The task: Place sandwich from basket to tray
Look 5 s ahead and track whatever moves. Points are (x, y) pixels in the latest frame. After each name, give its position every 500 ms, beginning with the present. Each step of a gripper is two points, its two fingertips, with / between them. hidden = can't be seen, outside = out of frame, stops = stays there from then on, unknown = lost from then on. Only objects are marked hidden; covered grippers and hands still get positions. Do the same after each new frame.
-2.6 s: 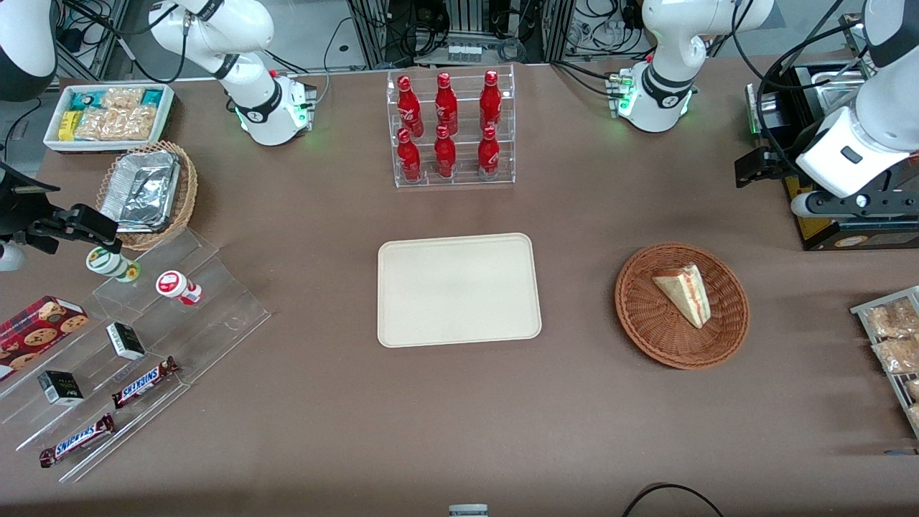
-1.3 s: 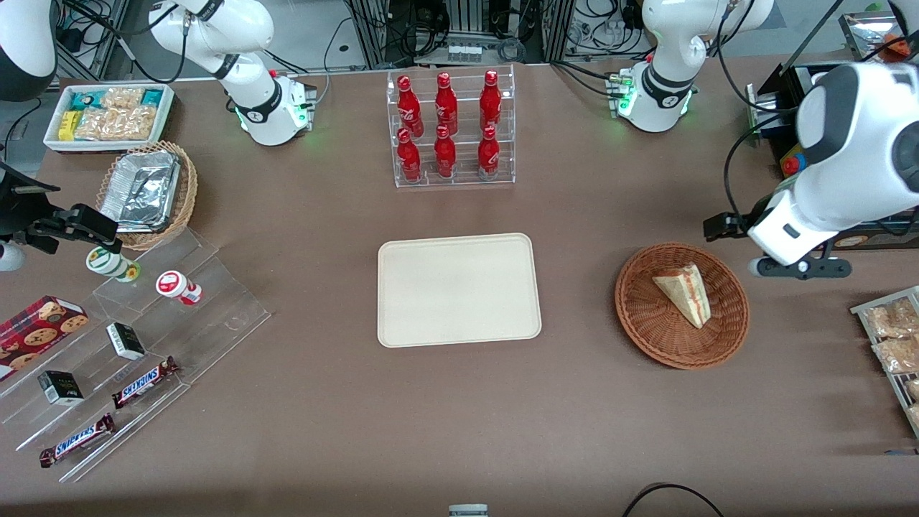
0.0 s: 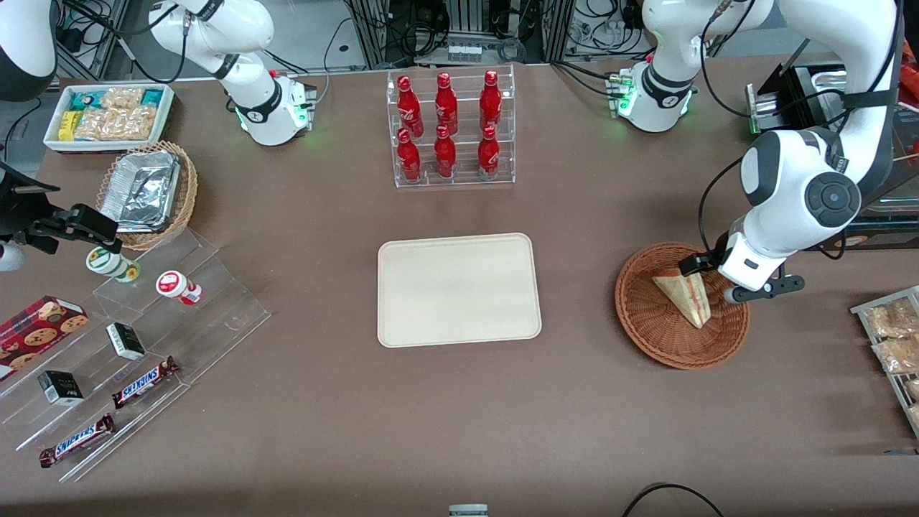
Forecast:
triangular sandwich: (686, 293) (686, 293) (686, 293) (686, 293) (686, 293) (686, 292) (664, 289) (612, 286) (560, 284) (509, 287) (472, 293)
gripper: (686, 273)/(726, 263) (686, 286)/(720, 266) (682, 287)/(714, 266) (677, 291)/(707, 270) (671, 292)/(700, 271) (676, 286)/(687, 278) (677, 272)/(684, 268) (639, 261)/(645, 259) (564, 254)/(570, 253) (503, 264)/(509, 264) (466, 271)/(472, 271)

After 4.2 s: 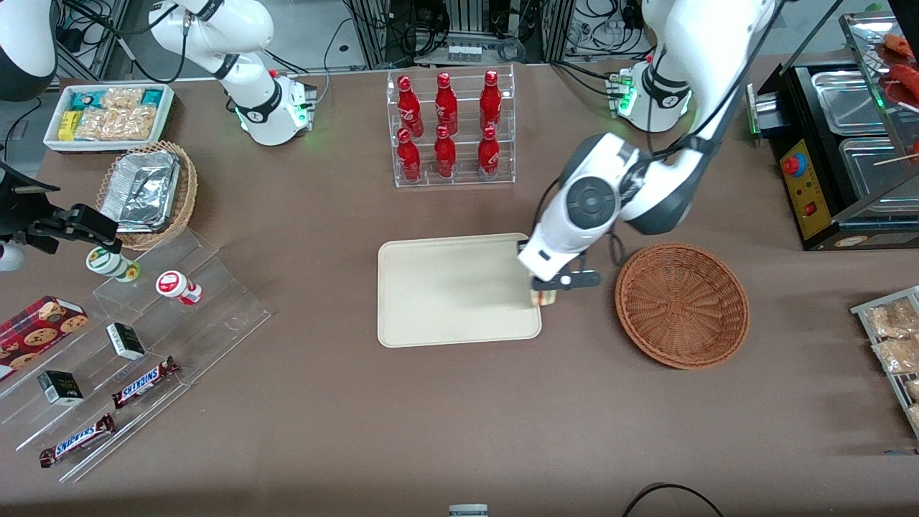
triangular sandwich: (543, 283) (491, 289) (465, 295) (459, 296) stops
gripper: (538, 256)/(545, 255) (488, 266)/(494, 265) (461, 276)/(467, 275) (454, 280)/(460, 279) (454, 280)/(460, 279) (444, 282)/(468, 277) (435, 279)/(474, 271) (438, 270)/(480, 261) (472, 269)/(516, 263) (550, 267)/(597, 263) (620, 256)/(670, 256)

